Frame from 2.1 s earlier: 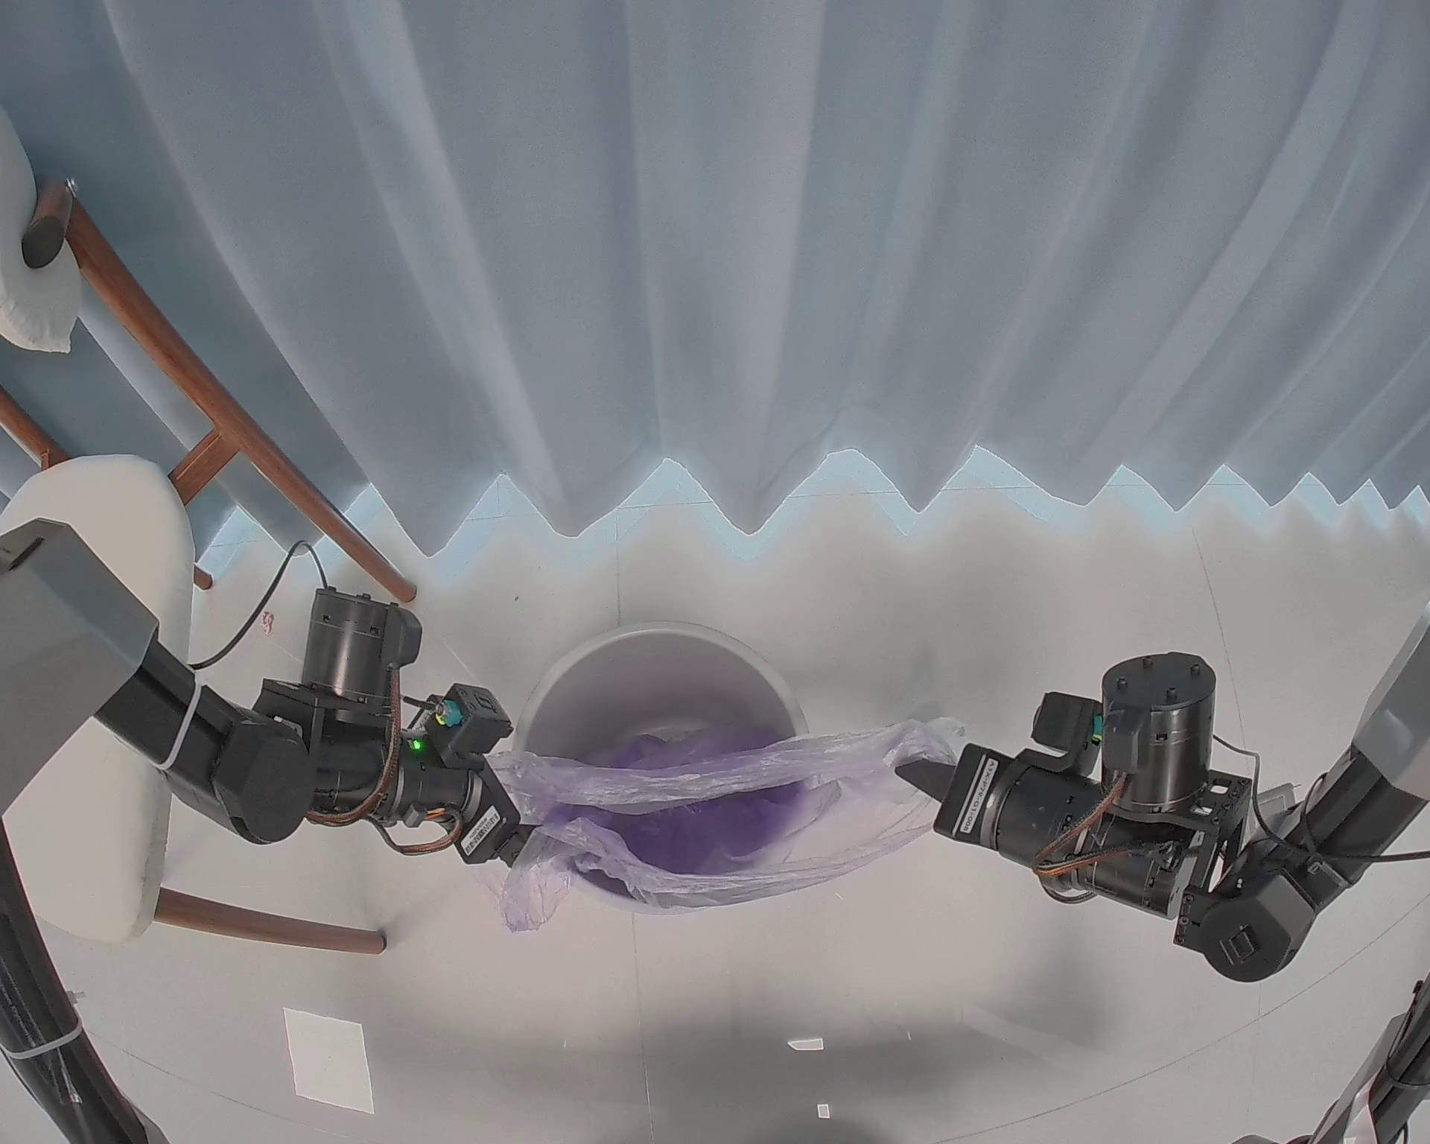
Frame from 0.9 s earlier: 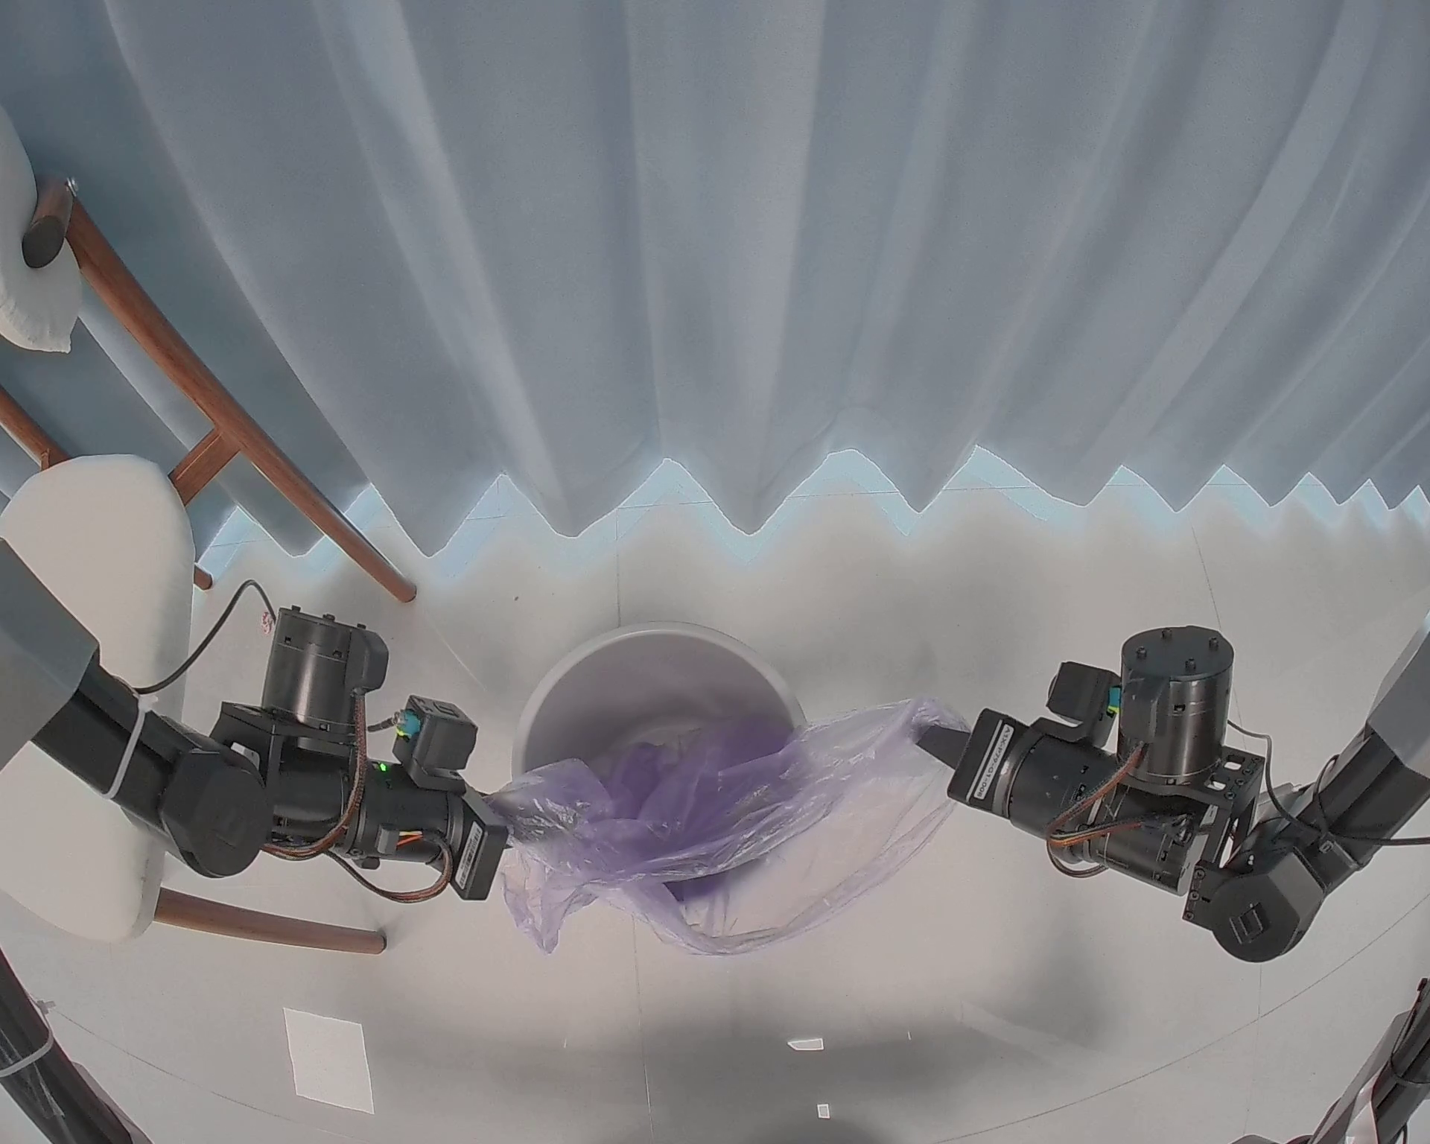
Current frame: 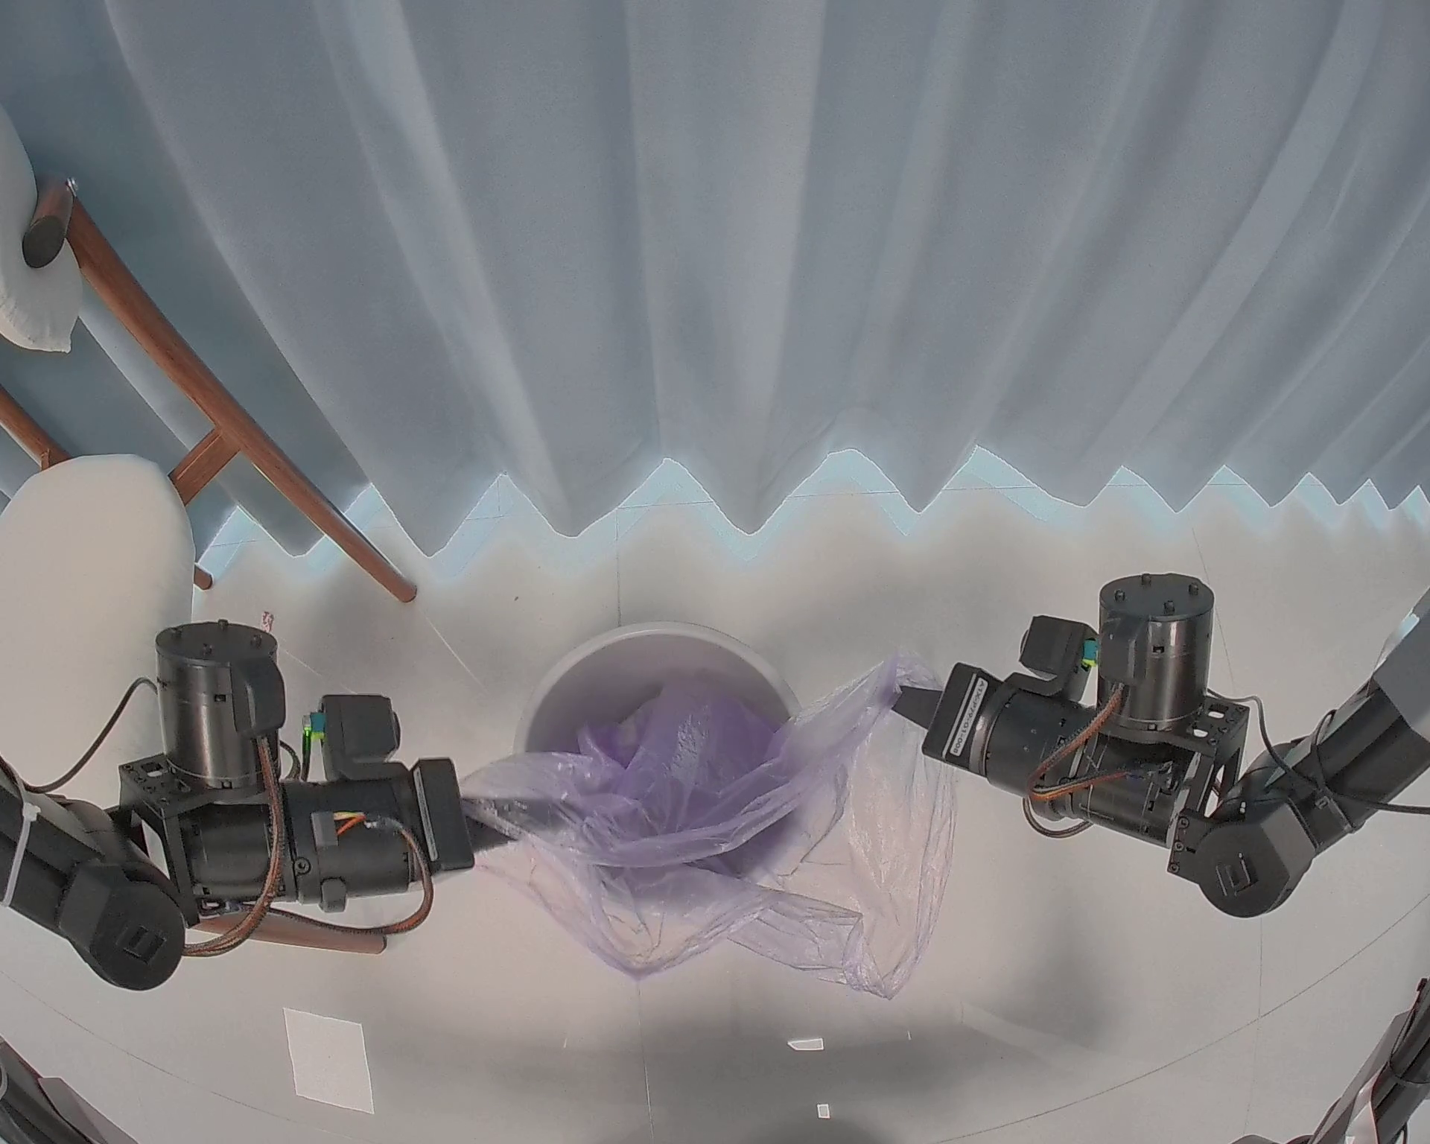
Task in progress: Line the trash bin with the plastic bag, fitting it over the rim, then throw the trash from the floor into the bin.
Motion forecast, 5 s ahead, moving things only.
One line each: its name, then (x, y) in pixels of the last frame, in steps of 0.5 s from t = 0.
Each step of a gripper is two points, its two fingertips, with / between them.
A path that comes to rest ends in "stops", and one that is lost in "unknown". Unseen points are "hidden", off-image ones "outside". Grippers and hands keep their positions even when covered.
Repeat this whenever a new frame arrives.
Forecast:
purple plastic bag: (733, 824) (728, 778) (723, 732) (717, 692) (702, 680) (694, 670) (684, 684) stops
robot's left gripper: (566, 809)/(570, 806) (590, 676)/(594, 673) (572, 623)/(575, 620) (562, 599)/(566, 596) (533, 602)/(536, 599) (505, 616)/(508, 612) (503, 655)/(507, 652) (504, 674)/(507, 671) (506, 699)/(509, 695) (508, 717)/(512, 713) (479, 728)/(531, 666)
robot's right gripper: (882, 702)/(886, 704) (840, 614)/(845, 616) (809, 573)/(815, 575) (823, 541)/(828, 543) (823, 549)/(828, 551) (845, 532)/(850, 534) (839, 568)/(843, 571) (816, 576)/(820, 578) (814, 605)/(819, 607) (788, 555)/(866, 601) (833, 538)/(913, 595)

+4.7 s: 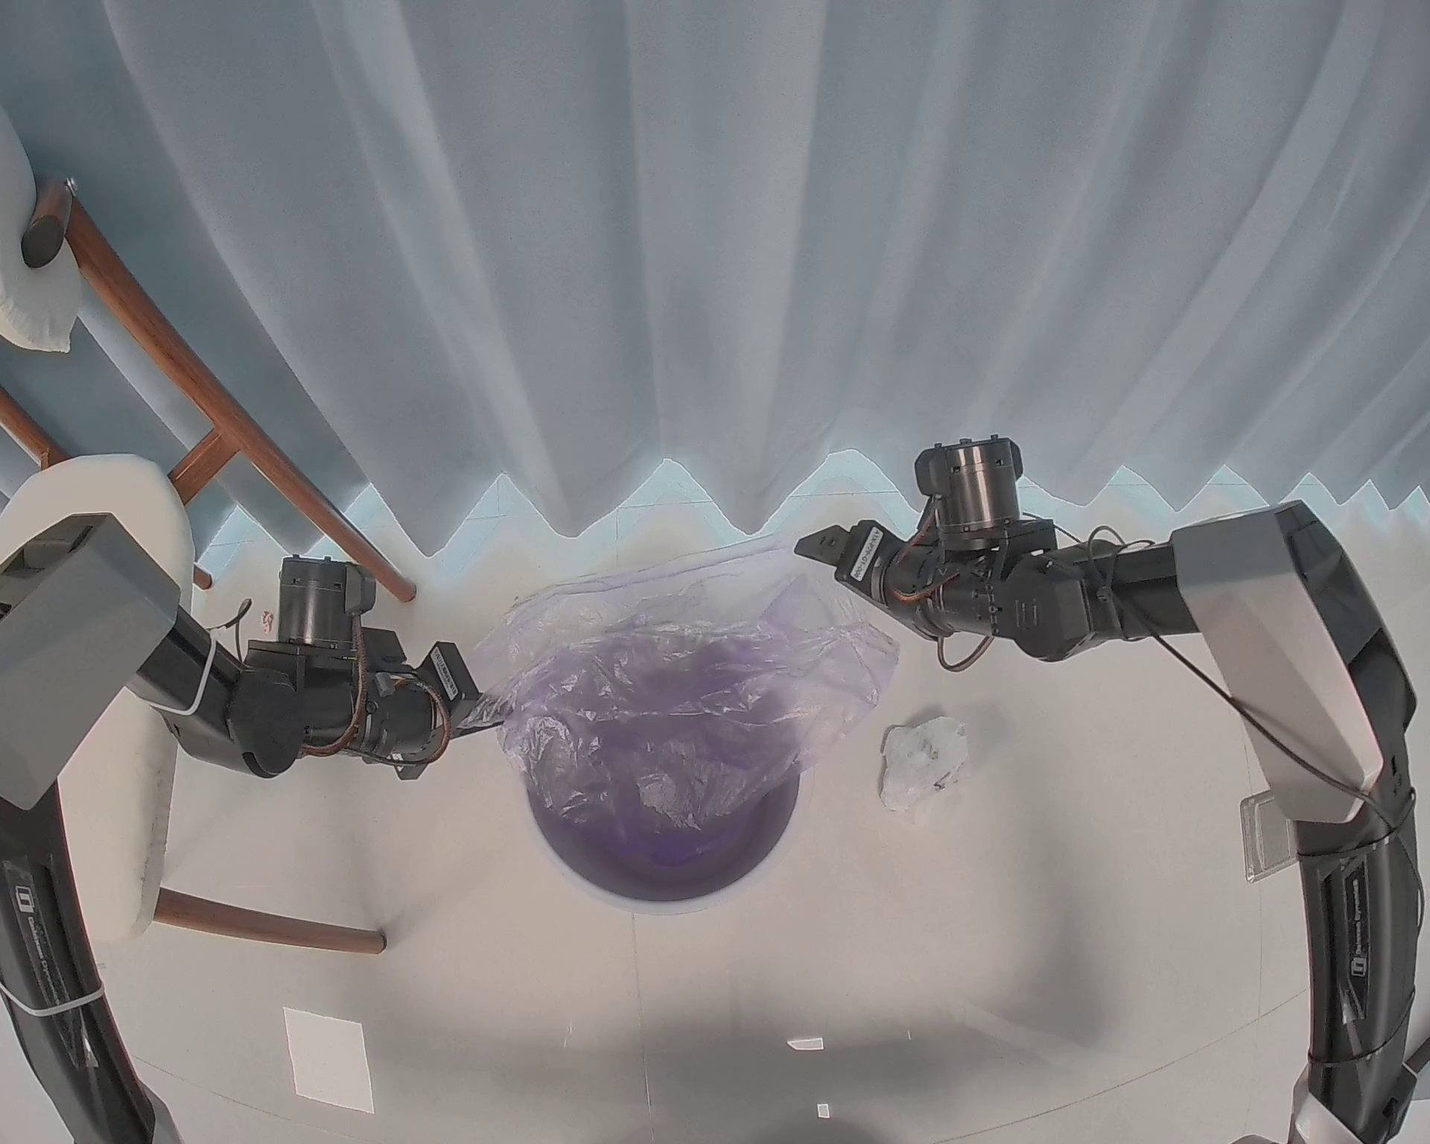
robot's left gripper: (506, 708)/(510, 704) (467, 695)/(523, 624) (465, 604)/(512, 528) (523, 493)/(574, 457) (566, 553)/(622, 548) (572, 595)/(629, 603) (571, 630)/(630, 650) (585, 657)/(587, 659) (561, 670)/(564, 672) (551, 723)/(554, 725) (538, 735)/(541, 738)
robot's right gripper: (802, 556)/(881, 607) (834, 517)/(913, 575) (824, 530)/(904, 578) (810, 552)/(891, 596) (809, 562)/(890, 605) (806, 553)/(888, 598) (805, 549)/(887, 594) (808, 552)/(892, 595) (783, 653)/(857, 644) (812, 723)/(823, 717) (811, 665)/(824, 659)

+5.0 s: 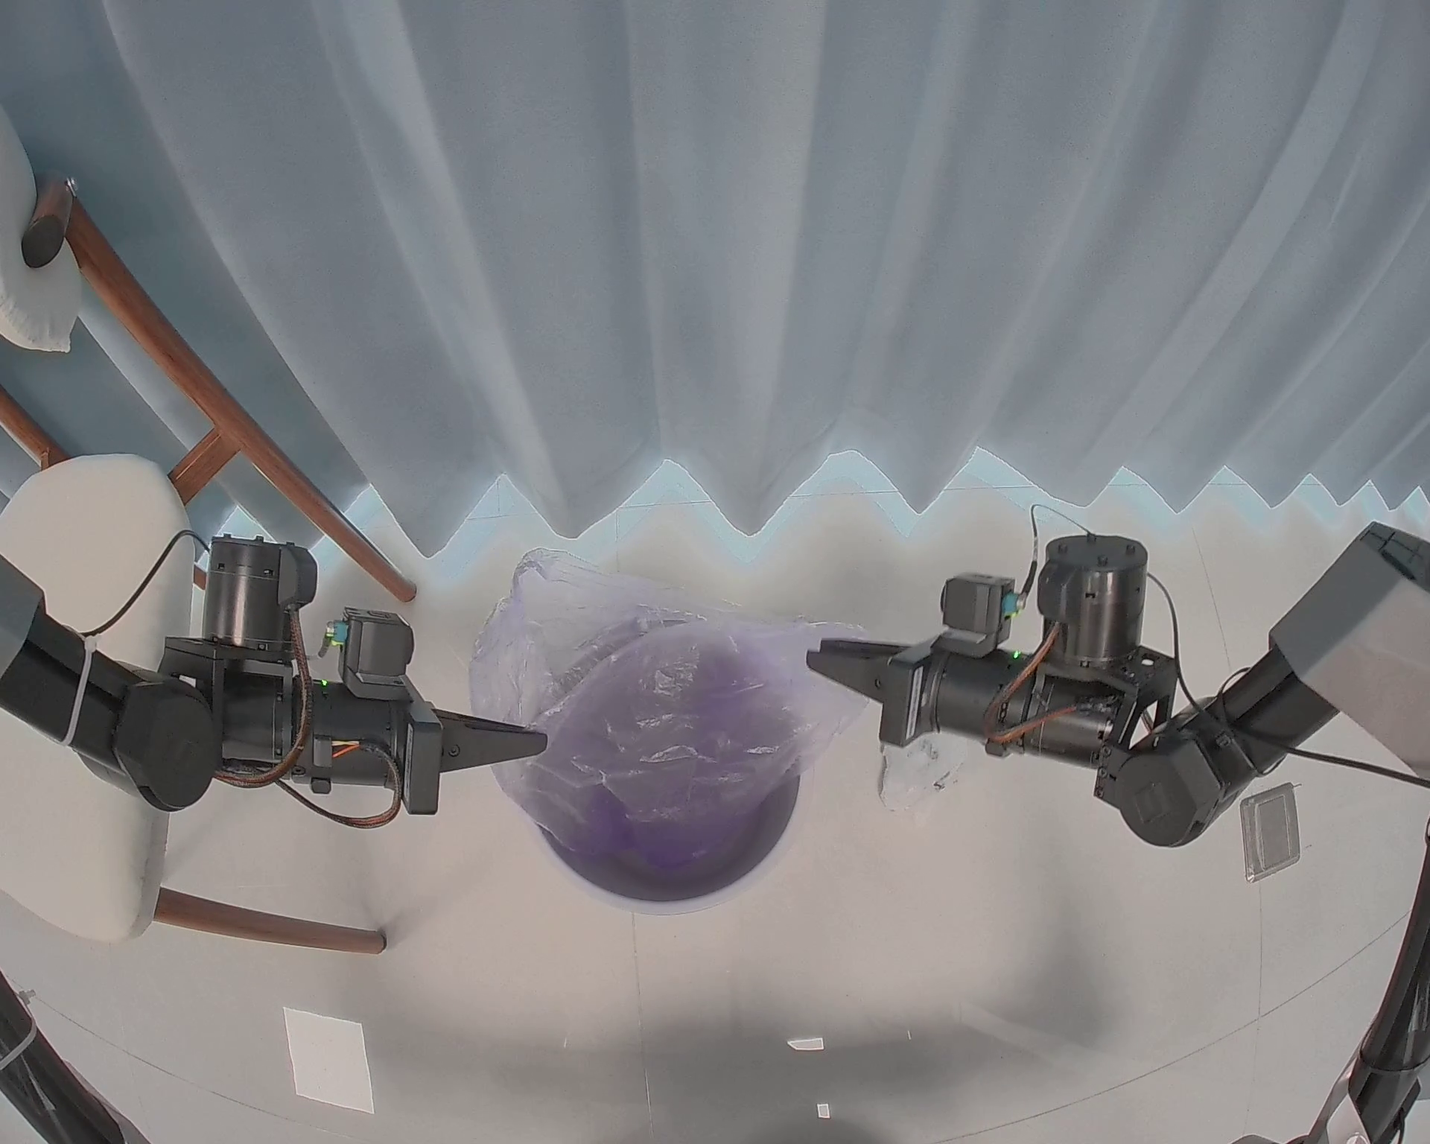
purple plastic bag: (659, 713) (657, 713) (653, 715) (649, 724) (645, 745) (641, 766) (649, 777) (656, 787) (664, 798) stops
robot's left gripper: (538, 735)/(541, 738) (537, 747)/(539, 750) (535, 746)/(538, 749) (531, 749)/(533, 753) (509, 780)/(511, 784) (472, 876)/(474, 881) (463, 930)/(465, 934) (462, 925)/(465, 929) (440, 899)/(443, 903) (422, 816)/(424, 819) (373, 850)/(376, 856)
robot's right gripper: (811, 665)/(824, 659) (770, 654)/(830, 605) (742, 649)/(798, 598) (763, 685)/(772, 675) (792, 747)/(795, 743) (805, 888)/(808, 883) (816, 958)/(818, 953) (828, 953)/(831, 949) (815, 934)/(818, 931) (782, 971)/(851, 917) (879, 966)/(937, 916)

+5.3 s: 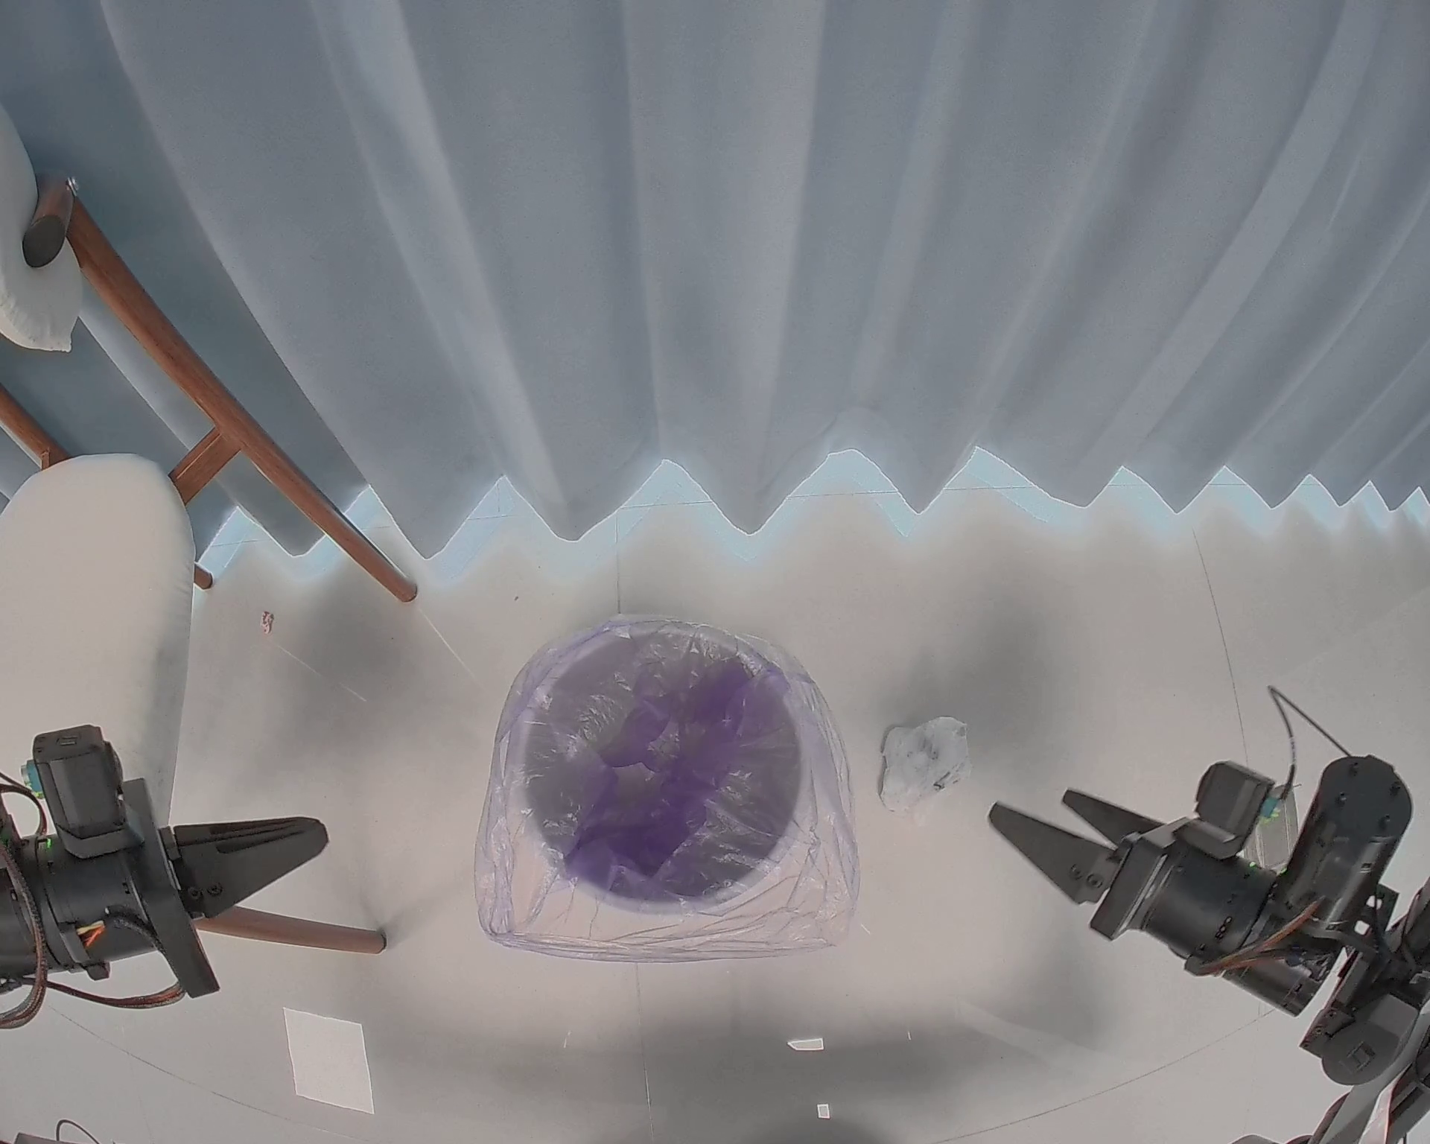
robot's left gripper: (314, 827)/(318, 832) (272, 812)/(277, 816) (353, 825)/(358, 828) (383, 715)/(502, 737) (436, 758)/(567, 791) (431, 775)/(553, 803) (480, 791)/(504, 796) (432, 800)/(437, 801) (452, 817)/(457, 818) (479, 832)/(484, 833) (456, 835)/(502, 845)
robot's right gripper: (995, 826)/(1064, 812) (1166, 735)/(1235, 745) (1207, 722)/(1277, 738) (1236, 707)/(1305, 729) stops

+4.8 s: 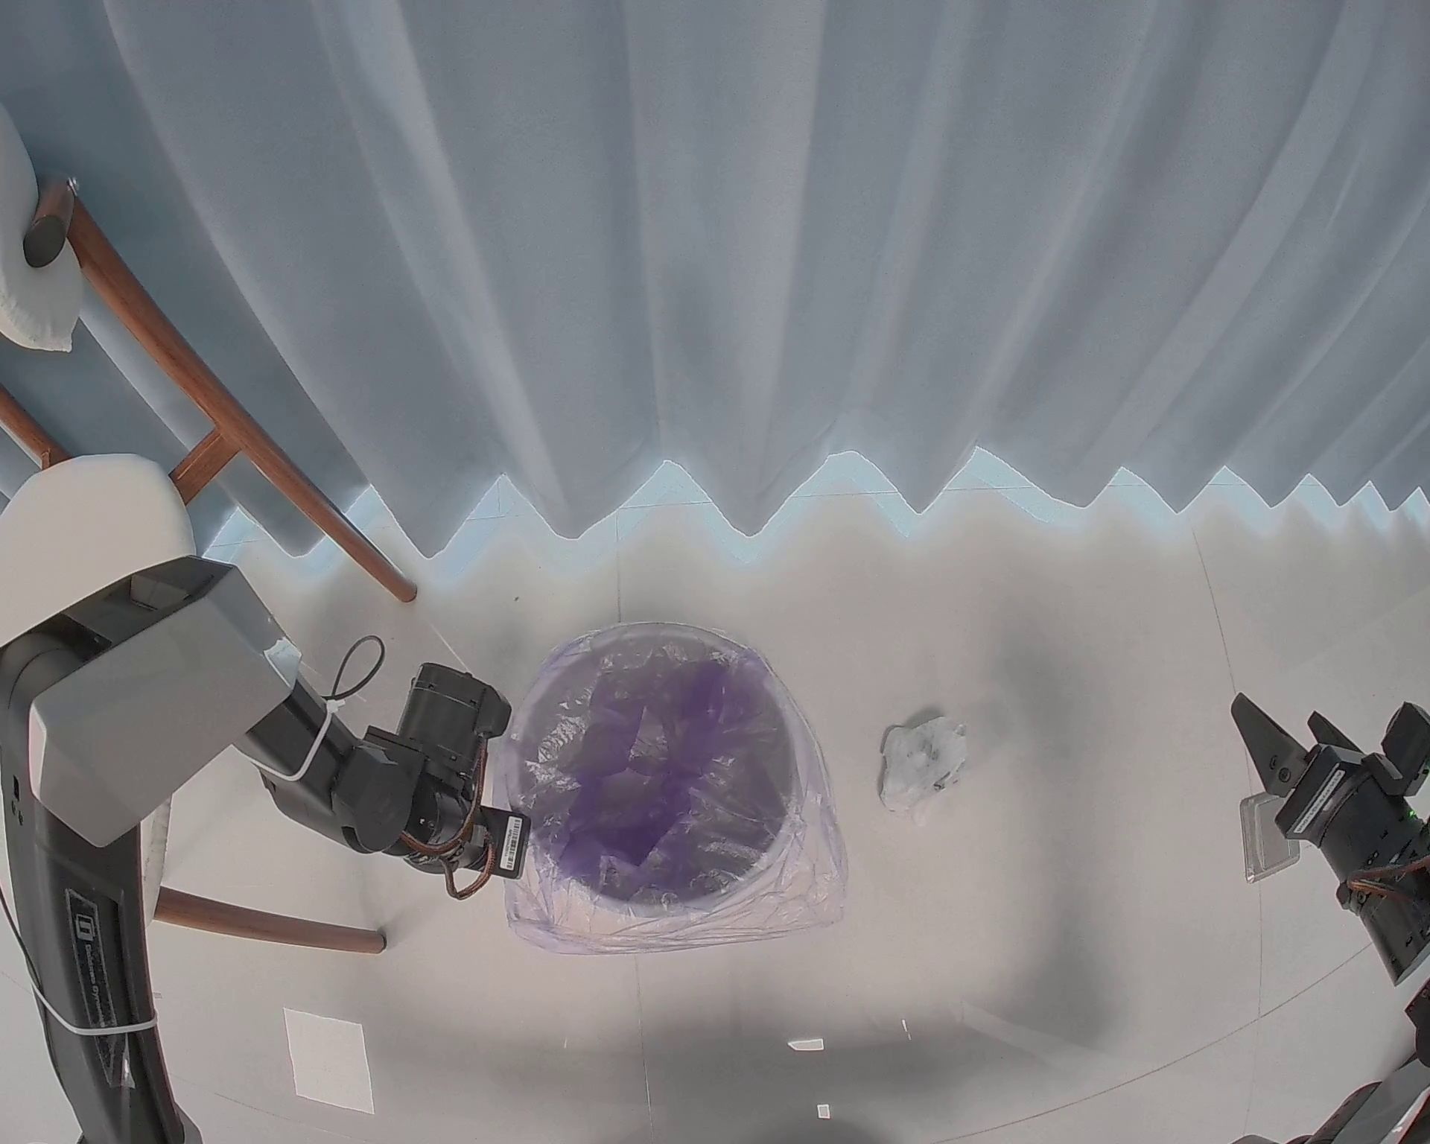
robot's left gripper: (483, 837)/(488, 838) (402, 810)/(510, 833) (336, 752)/(461, 789) (127, 720)/(212, 773) (36, 786)/(97, 867) (20, 805)/(76, 897) (36, 806)/(99, 898) stops
robot's right gripper: (1236, 711)/(1307, 729) (1236, 711)/(1307, 728) (1219, 723)/(1291, 738) (1056, 857)/(1120, 854) (829, 961)/(908, 989) (688, 984)/(790, 1012) (616, 977)/(722, 1000) (610, 943)/(713, 955) (664, 932)/(670, 933) (688, 944)/(694, 943) (708, 958)/(717, 957)

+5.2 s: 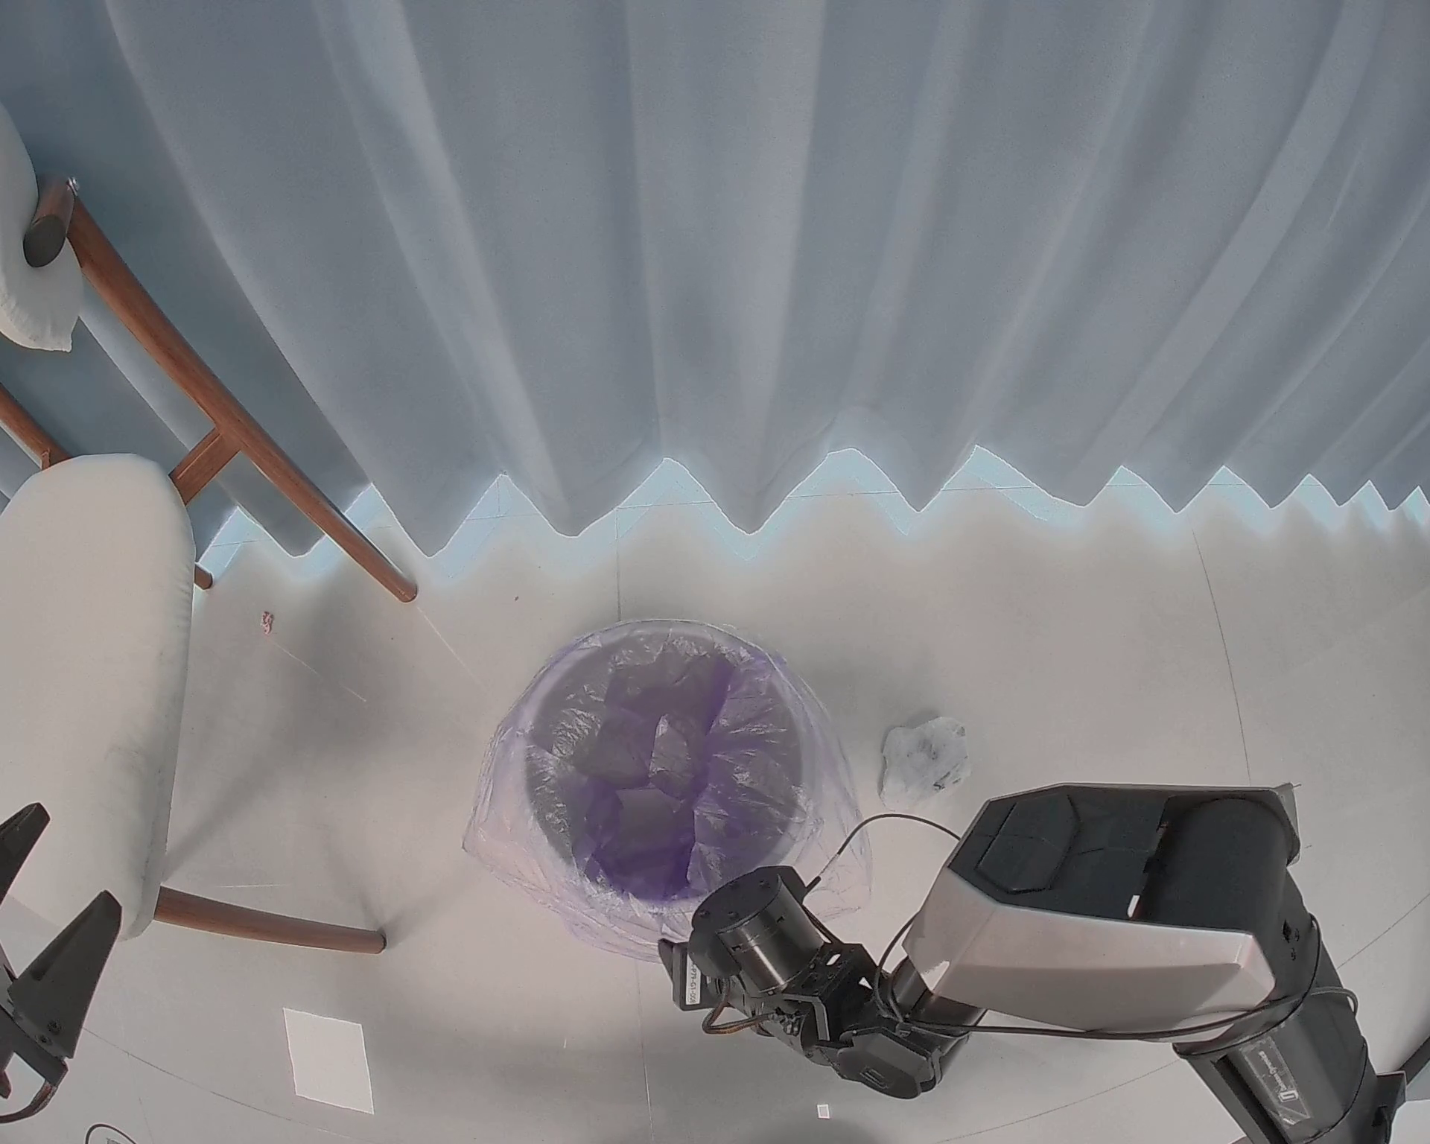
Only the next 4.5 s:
robot's left gripper: (38, 811)/(104, 900) (29, 802)/(92, 886) (15, 781)/(73, 861) (19, 784)/(80, 863) (41, 794)/(112, 875) (54, 796)/(130, 876) (57, 797)/(134, 876) (55, 790)/(133, 883) (129, 760)/(211, 836) (335, 753)/(442, 756)
robot's right gripper: (668, 950)/(737, 943) (659, 971)/(778, 962) (885, 848)/(985, 852) (851, 872)/(940, 855) (844, 887)/(875, 878) (848, 871)/(853, 869) (860, 877)/(865, 876) (826, 875)/(912, 863) (910, 826)/(1006, 826) (1084, 744)/(1159, 774)

